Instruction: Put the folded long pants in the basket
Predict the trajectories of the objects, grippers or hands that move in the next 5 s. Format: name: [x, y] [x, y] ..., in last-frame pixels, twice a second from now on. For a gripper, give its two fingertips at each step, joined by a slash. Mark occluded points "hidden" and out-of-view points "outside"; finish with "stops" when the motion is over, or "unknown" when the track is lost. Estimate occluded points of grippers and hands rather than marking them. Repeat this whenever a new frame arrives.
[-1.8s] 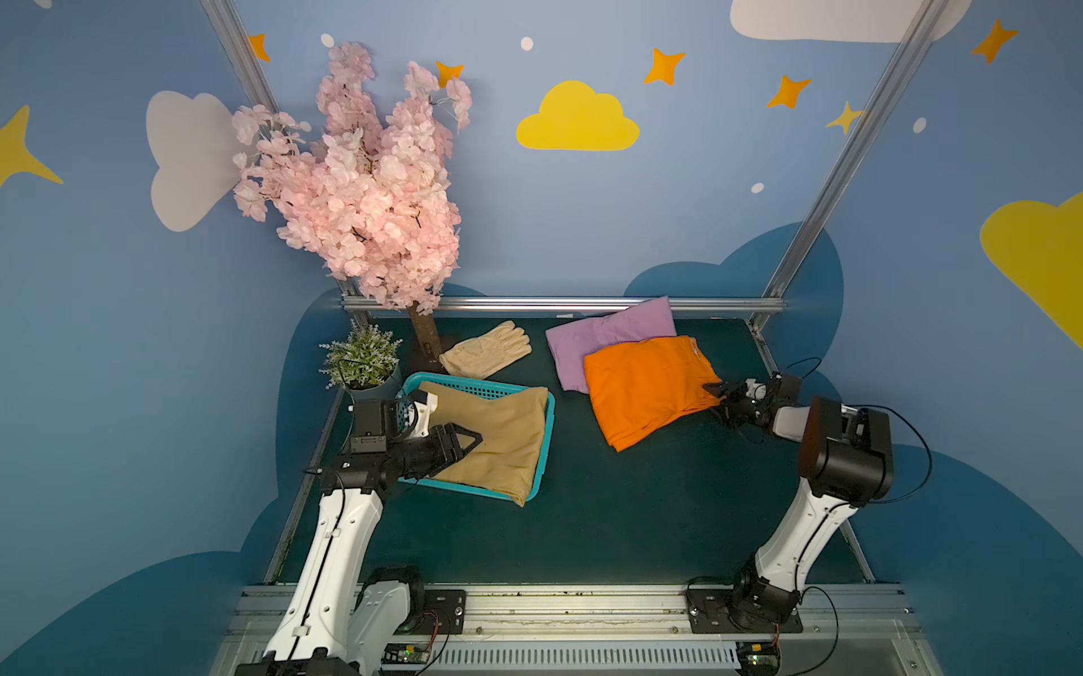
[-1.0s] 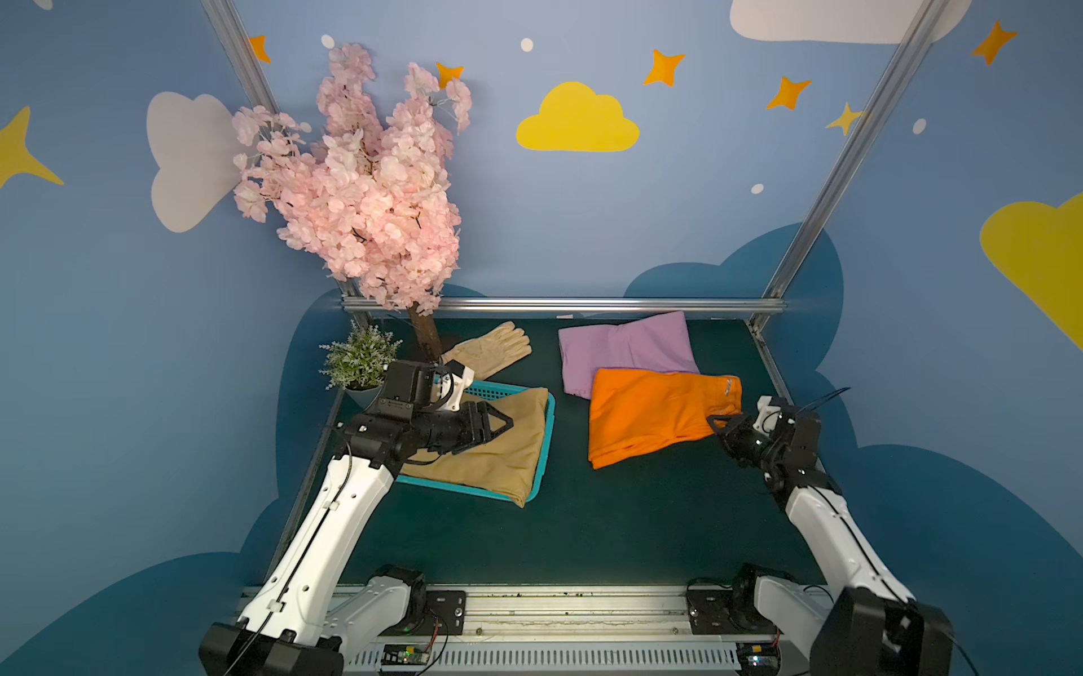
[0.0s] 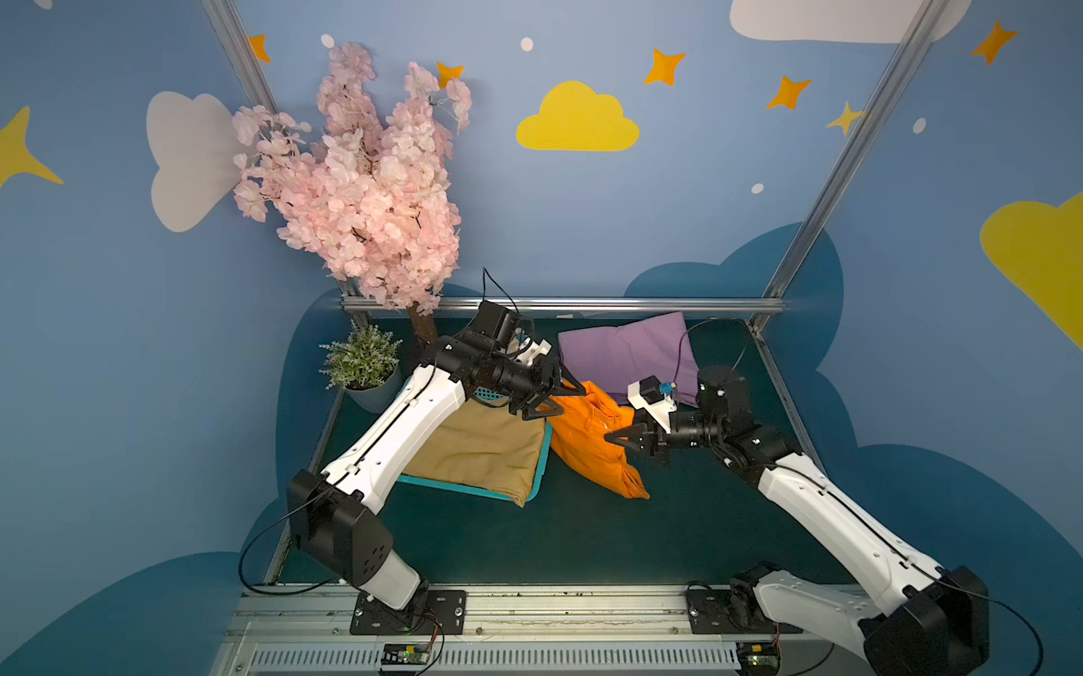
orange folded pants: [596, 438] [591, 453] [591, 458] [584, 462] [556, 457] [545, 460] [542, 461] [541, 461] [524, 441] [496, 427] [469, 430]
left gripper: [585, 390]/[563, 411] [579, 389]/[547, 424] [569, 414]/[543, 438] [552, 425]/[549, 430] [520, 427]/[518, 432] [502, 437]/[500, 442] [497, 437]/[496, 442] [494, 438]/[493, 443] [461, 415]/[460, 422] [427, 394]/[425, 401] [412, 387]/[409, 394]
right gripper: [604, 436]/[607, 441] [587, 465]/[592, 472] [585, 485]/[610, 492] [597, 486]/[613, 500] [627, 440]/[613, 461] [610, 443]/[603, 451] [587, 434]/[587, 440] [583, 430]/[585, 435] [587, 414]/[589, 419] [573, 406]/[574, 411] [539, 413]/[541, 418]

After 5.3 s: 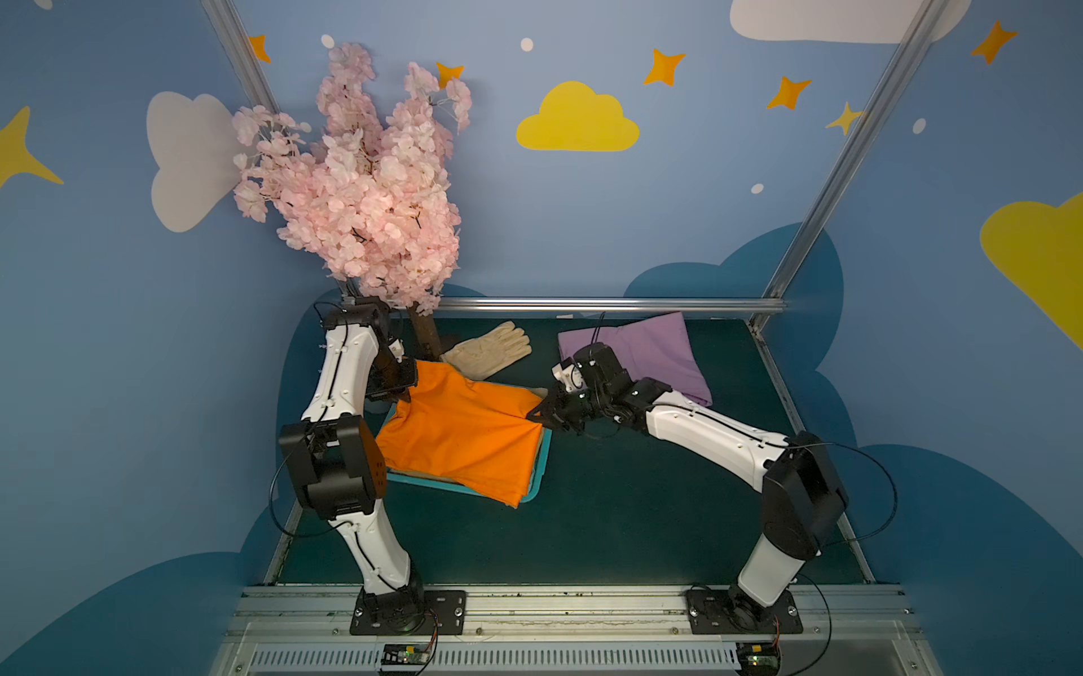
left gripper: [411, 387]/[408, 394] [413, 387]/[409, 394] [416, 386]/[412, 392] [415, 387]/[412, 393] [418, 404]/[413, 409] [419, 412]/[414, 417] [418, 415]/[413, 420] [417, 417]/[412, 422] stops
right gripper: [526, 414]/[528, 419] [528, 407]/[529, 412] [527, 410]/[528, 415] [532, 411]/[533, 416] [522, 395]/[524, 400] [523, 388]/[524, 394] [554, 377]/[555, 402] [523, 433]/[525, 447] [502, 467]/[504, 472] [541, 435]/[548, 446] [596, 395]/[613, 413]

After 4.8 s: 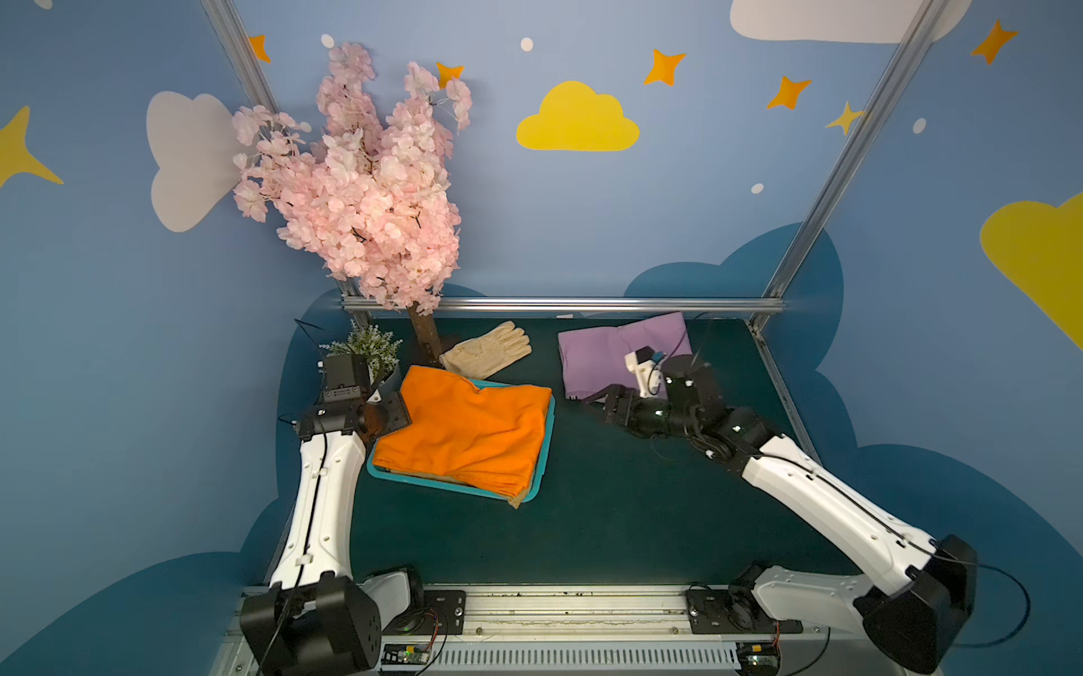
purple folded pants: [633, 362] [633, 362] [631, 361] [631, 365] [654, 399] [684, 438] [687, 441] [689, 441] [671, 450] [657, 454] [655, 455]
left gripper: [409, 421]/[404, 426] [411, 418]/[406, 424] [414, 418]/[409, 423] [422, 419]/[418, 425] [497, 436]/[490, 450] [618, 459]/[611, 477] [632, 460]/[628, 475] [628, 460]/[624, 469] [605, 449]/[601, 456] [591, 448]/[587, 454] [589, 448]/[585, 455]
right gripper: [584, 399]/[597, 416] [612, 391]/[632, 411] [623, 385]/[639, 404] [638, 386]/[647, 398] [668, 427]/[674, 433] [696, 467]/[701, 472] [694, 471]/[699, 476] [697, 466]/[701, 471] [704, 453]/[709, 458] [711, 452]/[726, 471] [712, 456]/[729, 473]

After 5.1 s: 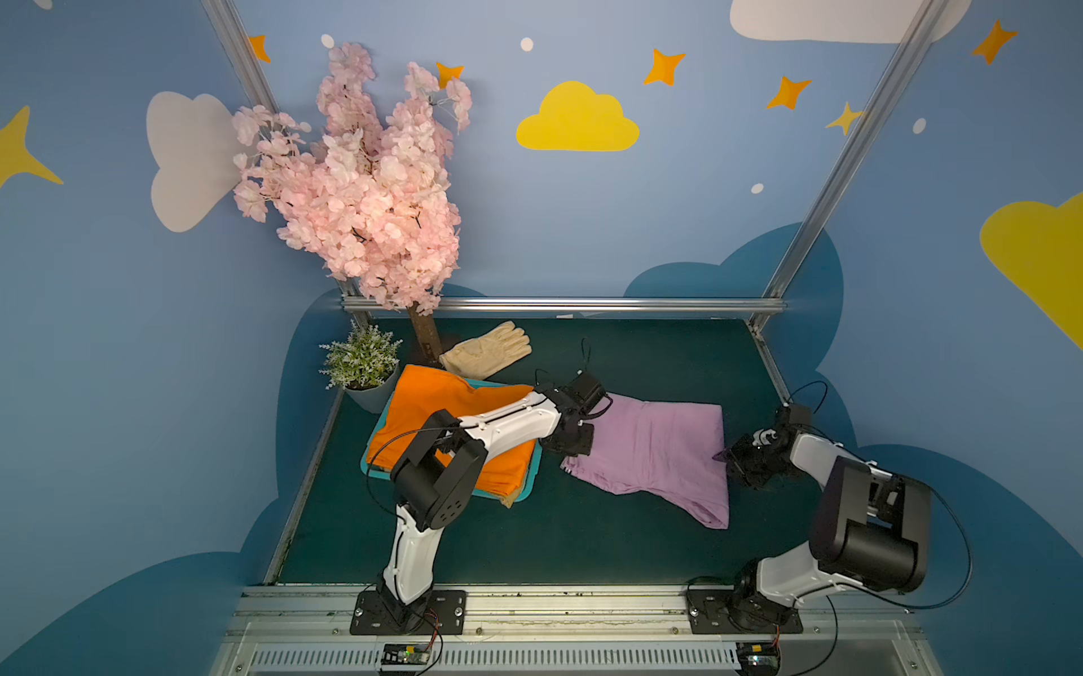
purple folded pants: [655, 455] [659, 451] [662, 442] [597, 416] [520, 395] [484, 389] [460, 396] [456, 405] [454, 418] [452, 422] [456, 428]
left gripper: [589, 448]/[585, 455] [595, 441]/[591, 448] [595, 427]/[591, 434] [521, 397]/[518, 404] [438, 375]/[435, 382] [399, 368]/[396, 375] [385, 371]/[382, 378] [385, 391]/[381, 397] [390, 418]/[386, 424] stops
right gripper: [712, 456]/[729, 473] [718, 448]/[726, 457] [719, 431]/[722, 436] [663, 415]/[667, 420] [596, 397]/[599, 402] [558, 370]/[560, 375] [527, 382]/[531, 387] [519, 396]/[523, 402] [515, 416]/[518, 421] [515, 419]/[518, 425] [518, 427]/[522, 432]

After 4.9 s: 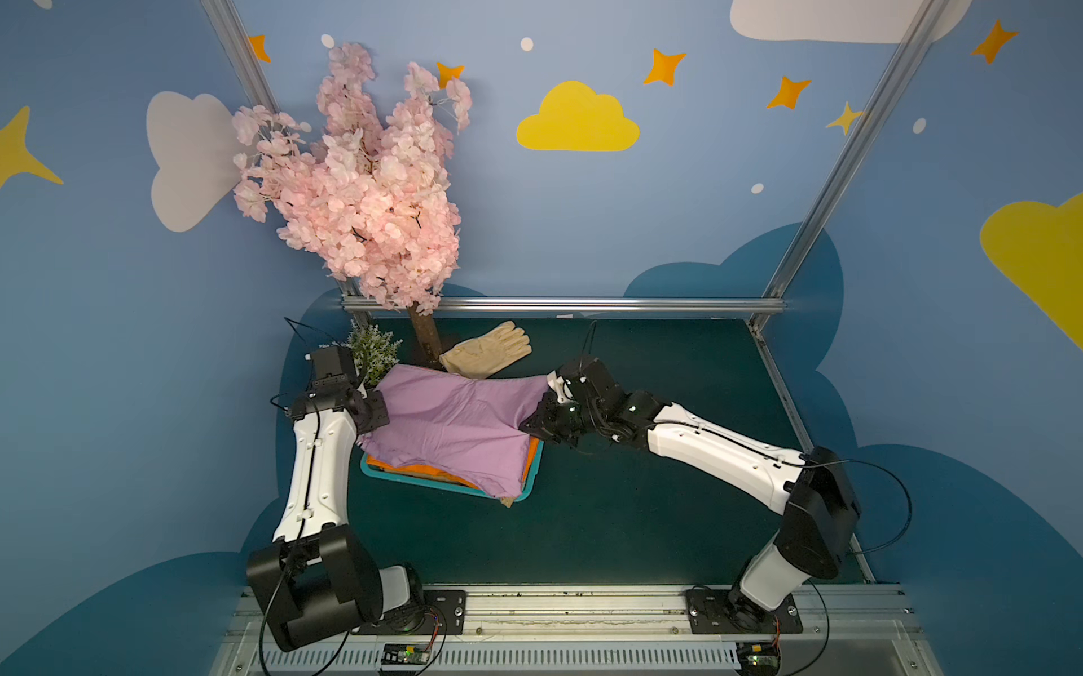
orange folded pants: [455, 431] [455, 431] [455, 431] [461, 431] [514, 432] [586, 433] [597, 433] stops
purple folded pants: [455, 428] [457, 431] [459, 431] [463, 431] [514, 432] [587, 433] [598, 434] stops
teal plastic basket: [455, 434] [455, 434] [455, 434] [461, 435] [514, 437] [586, 438] [597, 438] stops
left gripper: [389, 419]/[384, 424] [389, 422]/[384, 428] [389, 421]/[384, 426] [392, 420]/[387, 425] [438, 431]/[435, 436] [514, 446]/[512, 451] [543, 437]/[540, 442] [555, 462]/[552, 467] [556, 469]/[552, 474] [559, 448]/[557, 453] [547, 445]/[544, 450]
right gripper: [518, 426]/[521, 431] [521, 433]/[525, 438] [557, 428]/[559, 444] [545, 440]/[546, 450] [596, 434]/[598, 441] [672, 412]/[676, 423] [694, 376]/[702, 399] [674, 374]/[683, 388] [674, 371]/[678, 376] [672, 381]/[676, 386] [672, 438]/[674, 443]

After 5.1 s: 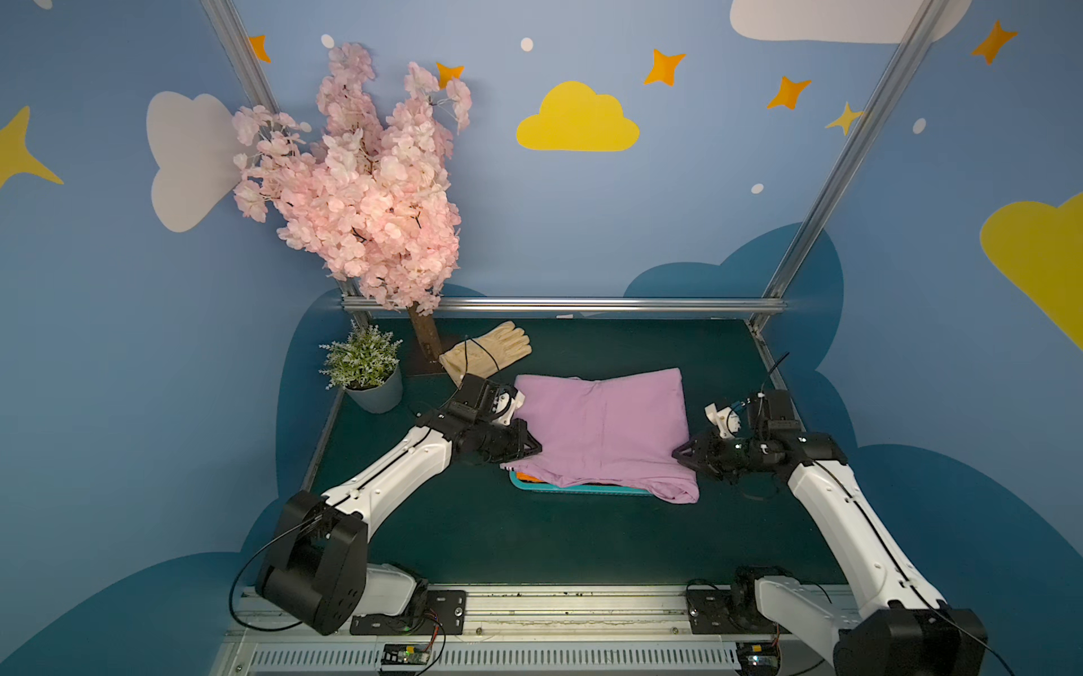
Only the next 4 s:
left gripper: [543, 446]/[540, 451] [548, 380]/[545, 385] [537, 378]/[534, 383] [541, 404]/[538, 409] [545, 439]/[542, 445] [500, 411]/[496, 435] [470, 417]/[469, 443] [452, 427]/[452, 451] [459, 417]/[459, 441]
right gripper: [672, 451]/[674, 456] [657, 385]/[660, 390] [672, 378]/[678, 389] [667, 404]/[672, 414] [658, 443]/[660, 449] [706, 392]/[721, 421] [713, 404]/[719, 432] [707, 424]/[703, 446] [690, 413]/[694, 441]

